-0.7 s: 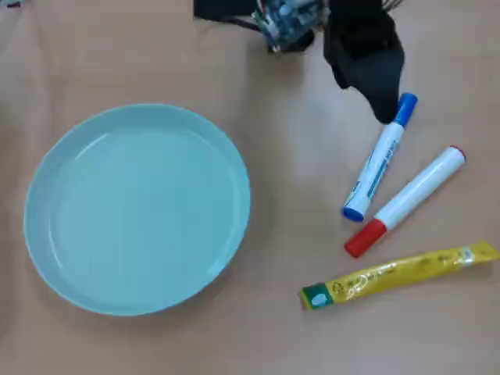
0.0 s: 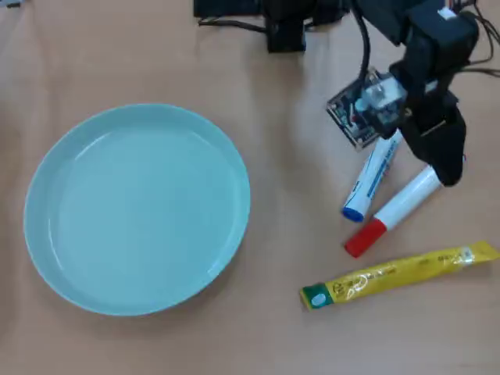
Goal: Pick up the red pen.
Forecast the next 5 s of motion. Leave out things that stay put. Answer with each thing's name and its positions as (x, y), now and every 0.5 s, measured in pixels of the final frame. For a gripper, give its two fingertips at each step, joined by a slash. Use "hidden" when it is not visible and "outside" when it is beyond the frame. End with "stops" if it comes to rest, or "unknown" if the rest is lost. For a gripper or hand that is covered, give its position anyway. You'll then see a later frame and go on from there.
white marker with red cap: (405, 201) (405, 201) (405, 201) (405, 201) (405, 201) (406, 201) (406, 200) (407, 199) (429, 161) (416, 123) (355, 89)
gripper: (437, 181)/(392, 129) (462, 203)/(411, 155) (450, 213)/(404, 166) (449, 223)/(403, 176) (436, 229)/(394, 181) (418, 215)/(392, 185) (404, 199)/(393, 188) (408, 199)/(397, 188) (425, 178)/(421, 175) (432, 145)/(428, 143) (350, 120)/(348, 118)

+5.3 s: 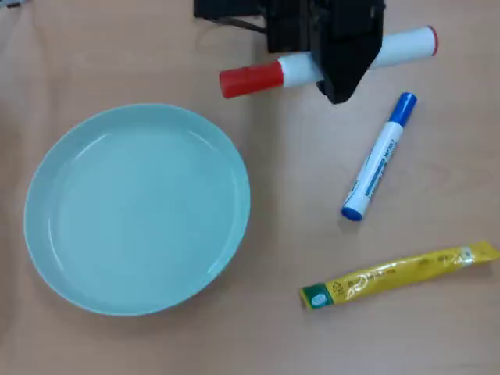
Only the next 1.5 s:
white marker with red cap: (329, 63) (316, 65) (309, 66) (309, 65)
gripper: (338, 103)/(335, 100) (322, 105)/(321, 103) (315, 106)/(314, 103) (315, 106)/(314, 103)

